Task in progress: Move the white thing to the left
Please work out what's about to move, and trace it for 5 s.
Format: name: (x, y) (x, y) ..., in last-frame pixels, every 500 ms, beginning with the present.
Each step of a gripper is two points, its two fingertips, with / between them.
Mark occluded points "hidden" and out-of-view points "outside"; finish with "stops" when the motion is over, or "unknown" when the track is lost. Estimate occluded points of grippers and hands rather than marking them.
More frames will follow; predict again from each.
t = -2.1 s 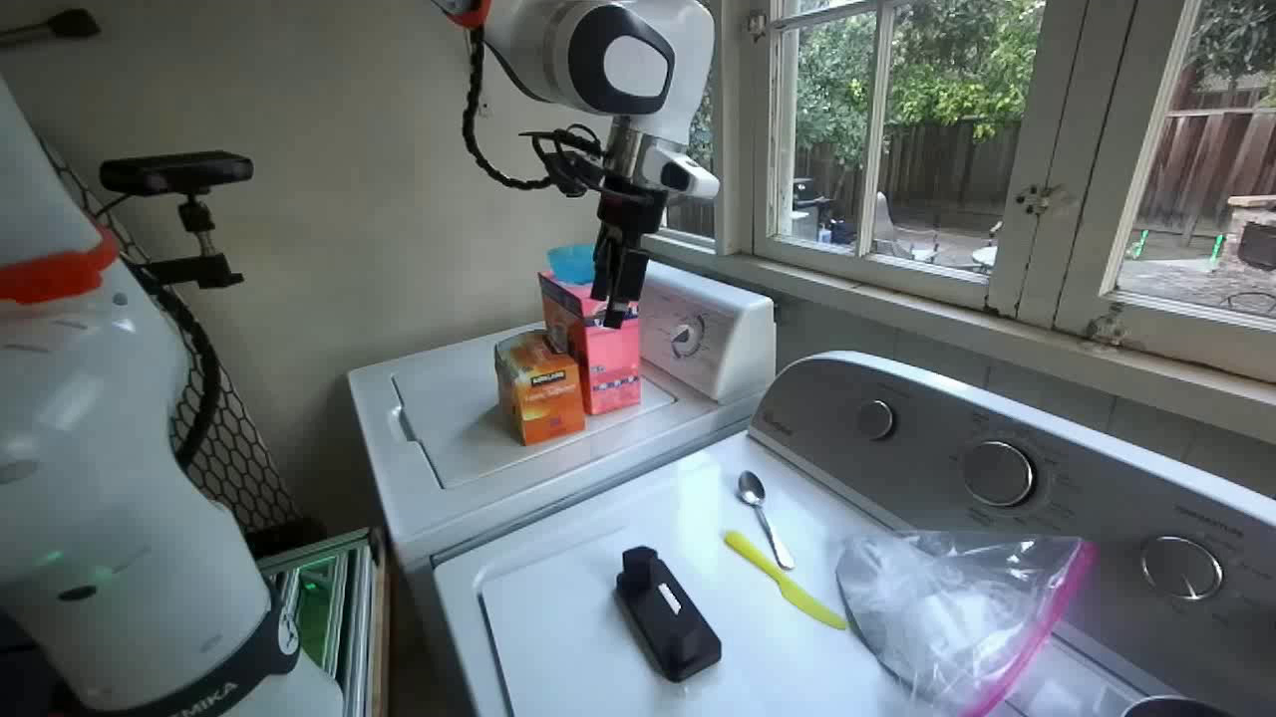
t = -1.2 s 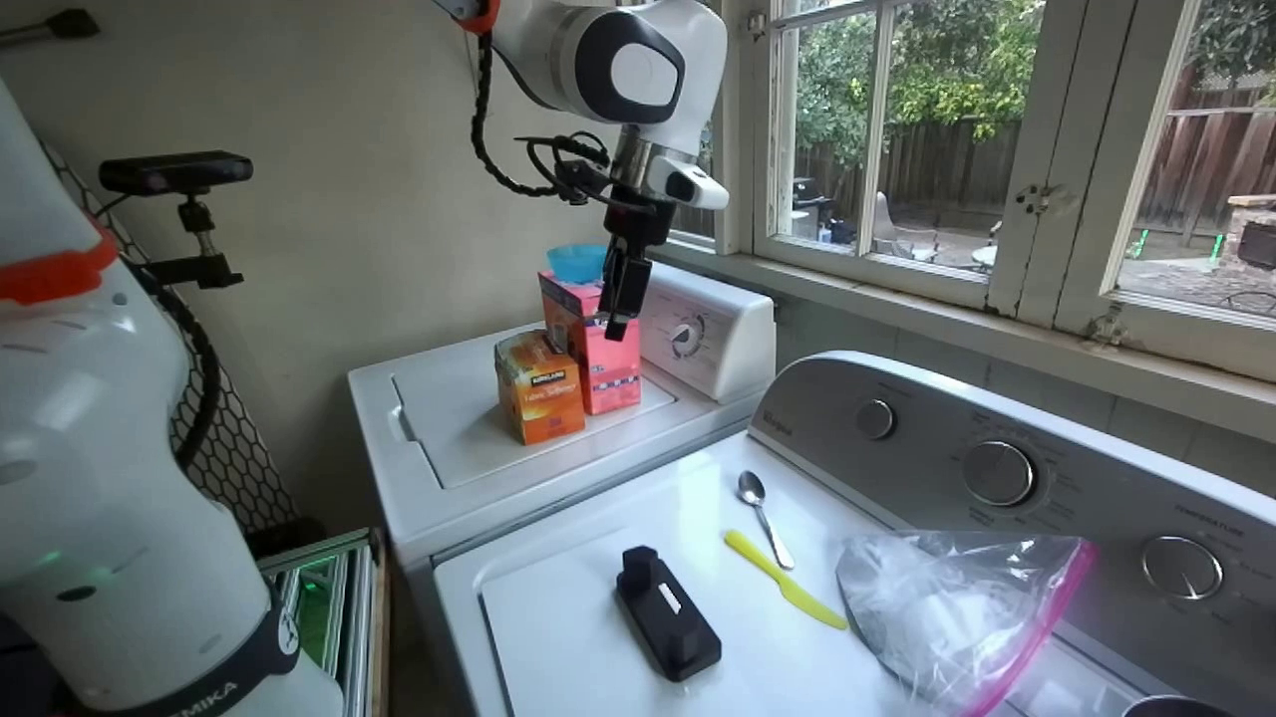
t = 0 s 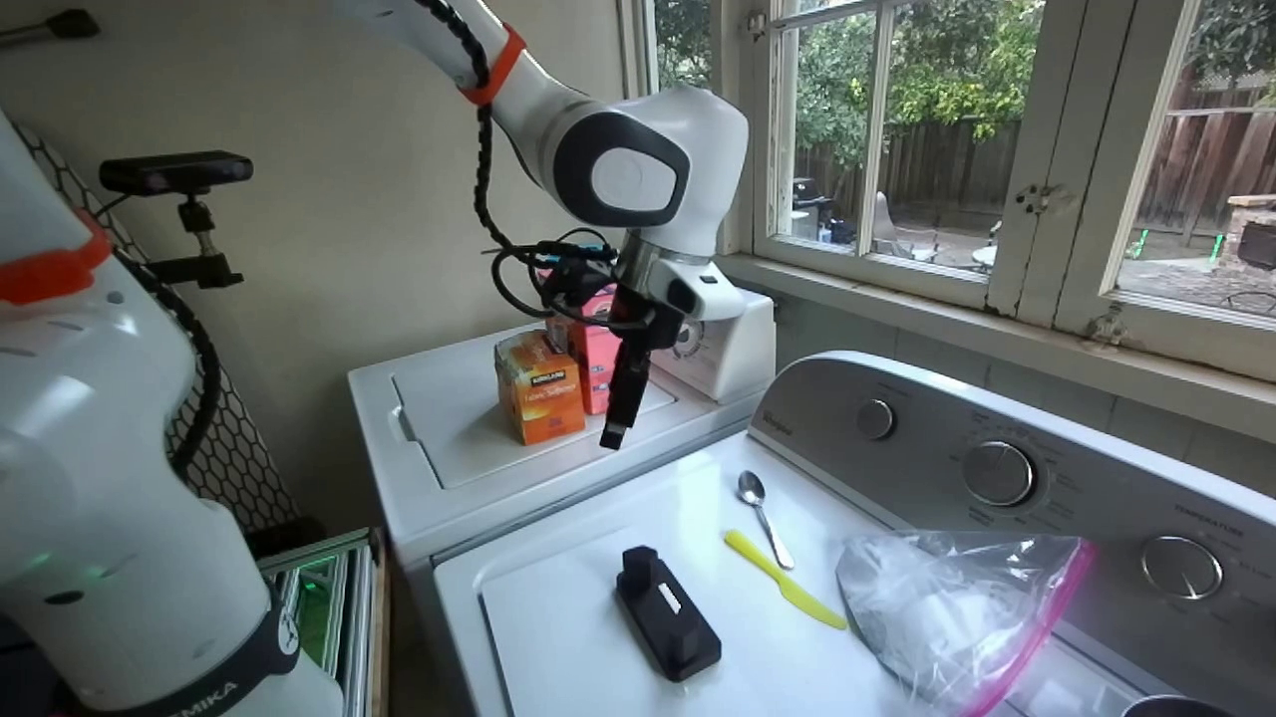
white board with black handle: (618, 657) (618, 657) (618, 657) (618, 657) (618, 657) (618, 657) (618, 657) (618, 657) (618, 657) (611, 646) (600, 631)
gripper: (610, 446)/(615, 406) (621, 468)/(626, 424) (628, 523)/(631, 471) (636, 561)/(637, 504) (643, 581)/(644, 520) (637, 586)/(640, 534) (635, 587)/(644, 539) (640, 585)/(653, 537) (643, 586)/(652, 554) (645, 582)/(649, 564) (629, 561)/(634, 544)

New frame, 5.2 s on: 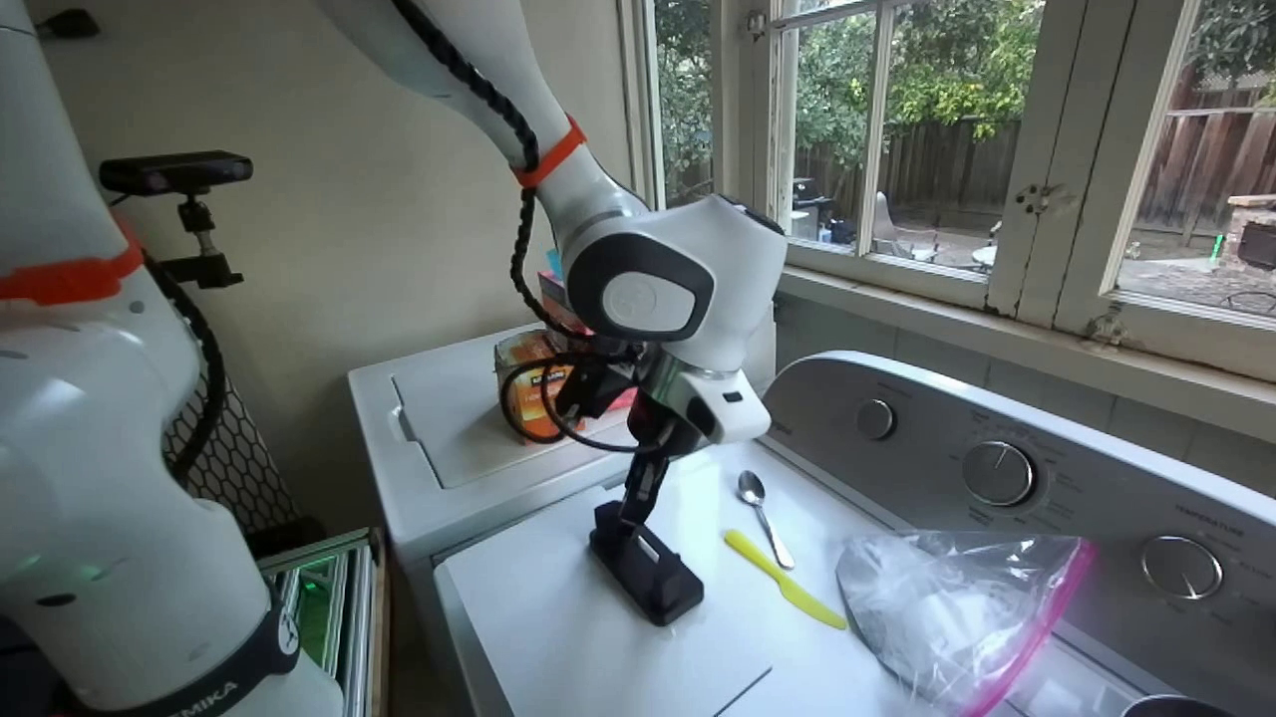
white board with black handle: (596, 625) (592, 576) (588, 526) (575, 488) (562, 449) (544, 420) (549, 441) (549, 461) (551, 475) stops
gripper: (622, 534)/(627, 517) (593, 457)/(589, 443) (578, 441)/(572, 428) (567, 424)/(556, 413) (535, 394)/(520, 386) (512, 373)/(494, 368) (518, 390)/(500, 386) (515, 415)/(497, 409) (518, 427)/(501, 423) (516, 437)/(498, 432) (522, 438)/(505, 433)

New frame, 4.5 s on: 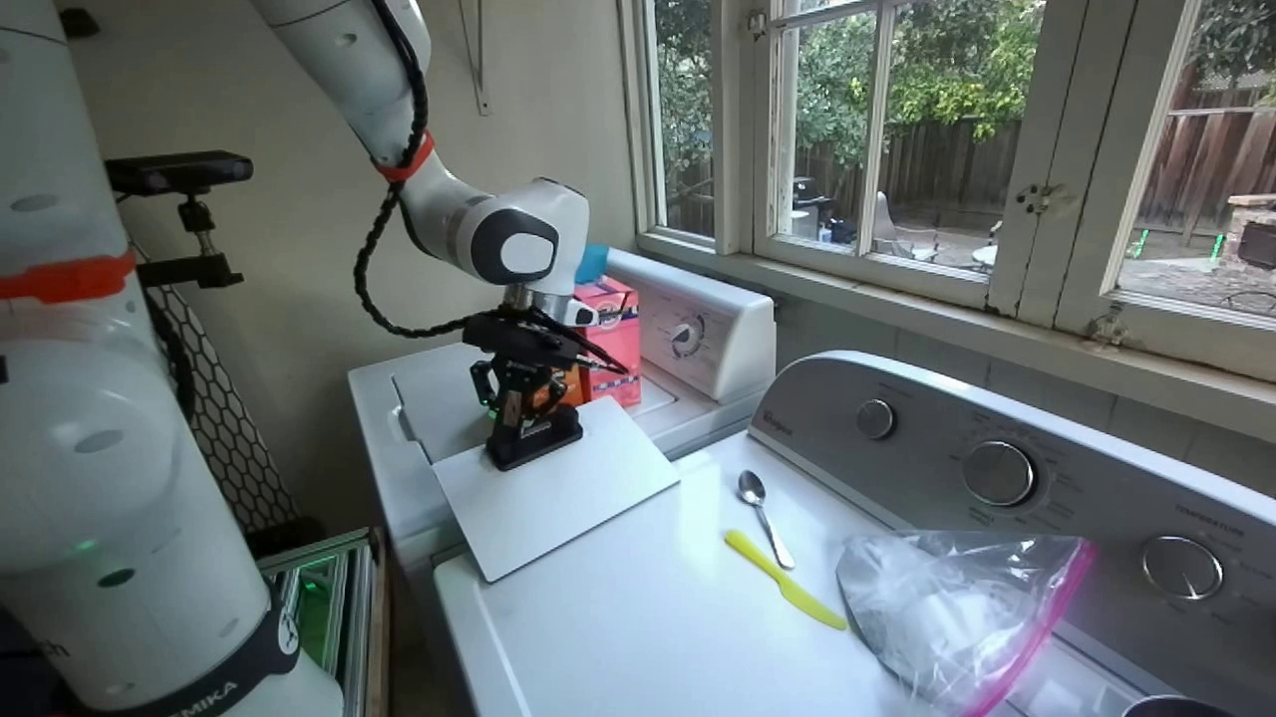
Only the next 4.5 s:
gripper: (516, 437)/(499, 433) (523, 438)/(505, 433) (526, 440)/(510, 435) (527, 444)/(510, 440) (527, 447)/(510, 443) (527, 449)/(510, 445) (528, 445)/(511, 441) (535, 460)/(491, 447) (547, 453)/(494, 435) (568, 436)/(514, 411)

